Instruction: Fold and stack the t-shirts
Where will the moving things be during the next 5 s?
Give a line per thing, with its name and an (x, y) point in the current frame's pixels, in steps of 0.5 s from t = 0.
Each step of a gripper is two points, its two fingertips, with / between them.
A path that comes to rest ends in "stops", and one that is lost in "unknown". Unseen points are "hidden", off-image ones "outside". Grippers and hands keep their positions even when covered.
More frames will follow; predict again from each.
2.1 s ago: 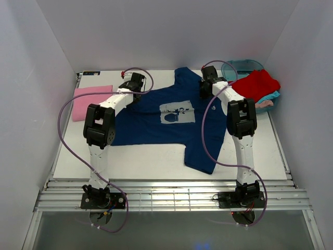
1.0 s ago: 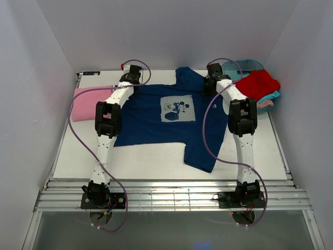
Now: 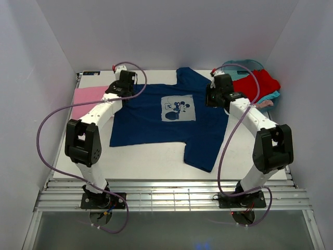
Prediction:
robot's left gripper: (124, 96)/(129, 95) (115, 135)/(120, 133) (111, 147)/(116, 144) (110, 148)/(115, 145) (109, 149)/(114, 145) (110, 148)/(114, 144) (110, 147)/(114, 144) (110, 149)/(112, 147) (110, 149)/(110, 149) (106, 147)/(110, 144) (107, 152)/(112, 147)
robot's right gripper: (205, 102)/(210, 102) (200, 142)/(206, 142) (205, 152)/(211, 152) (206, 155)/(212, 154) (206, 157)/(213, 156) (209, 160)/(218, 160) (209, 168)/(218, 168) (209, 168)/(211, 168) (211, 171)/(211, 171) (214, 175)/(214, 175) (213, 174)/(213, 174)

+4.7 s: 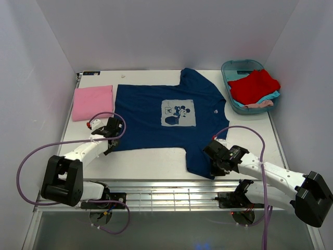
navy Mickey Mouse t-shirt: (176, 119) (176, 119) (176, 119) (176, 118) (175, 115) (174, 111) (174, 109) (173, 107) stops
robot's left gripper: (106, 150)/(111, 146) (108, 150)/(113, 146) (111, 148)/(111, 148) (112, 144)/(112, 144) (114, 131)/(114, 131) (115, 124)/(115, 124) (115, 118)/(115, 118) (113, 116)/(113, 116) (114, 115)/(114, 115) (114, 113)/(114, 113) (109, 111)/(114, 108)
robot's right gripper: (213, 174)/(213, 174) (213, 174)/(213, 174) (213, 172)/(213, 172) (204, 154)/(204, 154) (206, 132)/(206, 132) (207, 111)/(207, 111) (208, 105)/(208, 105) (211, 97)/(211, 97) (212, 97)/(212, 97) (212, 92)/(212, 92) (210, 93)/(210, 93)

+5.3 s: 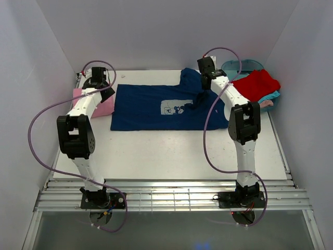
navy Mickey Mouse t-shirt: (173, 106) (173, 106) (173, 106) (173, 106) (173, 106) (173, 106) (175, 113) (179, 120) (182, 125) stops
robot's left gripper: (106, 99)/(111, 95) (164, 107)/(164, 107) (157, 123)/(157, 123) (145, 122)/(145, 122) (133, 123)/(133, 123) (131, 129)/(131, 129) (128, 137)/(128, 137) (128, 146)/(128, 146) (127, 146)/(127, 146) (125, 136)/(125, 136) (123, 140)/(123, 140)
robot's right gripper: (209, 87)/(214, 87) (203, 93)/(211, 92) (205, 114)/(205, 114) (207, 125)/(207, 125) (207, 126)/(207, 126) (207, 127)/(207, 127) (209, 134)/(209, 134) (211, 148)/(211, 148) (214, 154)/(214, 154) stops

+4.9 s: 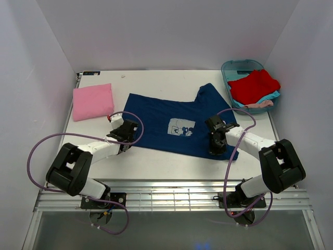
robot's left gripper: (124, 138)/(124, 138) (121, 144)/(121, 144) (121, 136)/(121, 136) (122, 138)/(122, 138) (118, 147)/(118, 147) (133, 106)/(136, 104) (129, 107)/(136, 105) (116, 97)/(123, 94) (113, 101)/(120, 99) (114, 104)/(121, 101) (118, 104)/(124, 102)
robot's right gripper: (214, 155)/(214, 155) (215, 157)/(215, 157) (215, 157)/(215, 157) (215, 157)/(215, 157) (215, 158)/(215, 158) (202, 107)/(208, 107) (206, 87)/(213, 88) (211, 90)/(218, 90) (206, 90)/(213, 90) (208, 91)/(208, 91) (208, 91)/(208, 91)

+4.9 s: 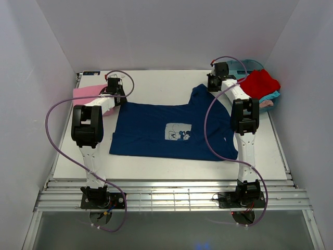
navy Mickey Mouse t-shirt: (178, 129) (178, 129) (178, 129) (178, 129) (178, 129) (178, 129) (178, 130) (177, 131) (177, 134) (175, 138) (174, 139)
robot's left gripper: (117, 103)/(124, 101) (120, 103)/(124, 102) (123, 99)/(123, 99) (121, 100)/(125, 99) (120, 103)/(124, 102) (122, 103)/(122, 103) (122, 105)/(122, 105) (119, 107)/(119, 107) (115, 115)/(115, 115) (111, 120)/(111, 120) (109, 119)/(109, 119)
robot's right gripper: (208, 91)/(208, 91) (208, 91)/(208, 91) (208, 91)/(208, 91) (208, 92)/(208, 92) (208, 94)/(208, 94) (208, 95)/(208, 95) (208, 95)/(208, 95) (209, 106)/(209, 106) (214, 111)/(214, 111) (219, 120)/(219, 120) (222, 121)/(222, 121)

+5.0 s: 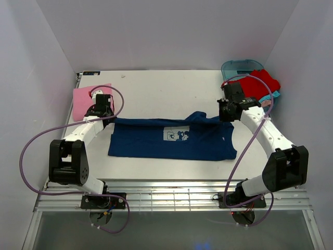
robot's left gripper: (109, 119)/(109, 119) (109, 122)/(109, 122) (108, 130)/(110, 129) (105, 123)/(110, 120) (114, 124)/(119, 122) stops
robot's right gripper: (222, 120)/(222, 120) (224, 132)/(224, 132) (226, 138)/(226, 138) (220, 138)/(228, 137) (202, 129)/(208, 129) (205, 133)/(205, 133) (205, 141)/(205, 141) (203, 139)/(210, 139) (203, 138)/(208, 137) (206, 141)/(206, 141) (204, 140)/(211, 140)

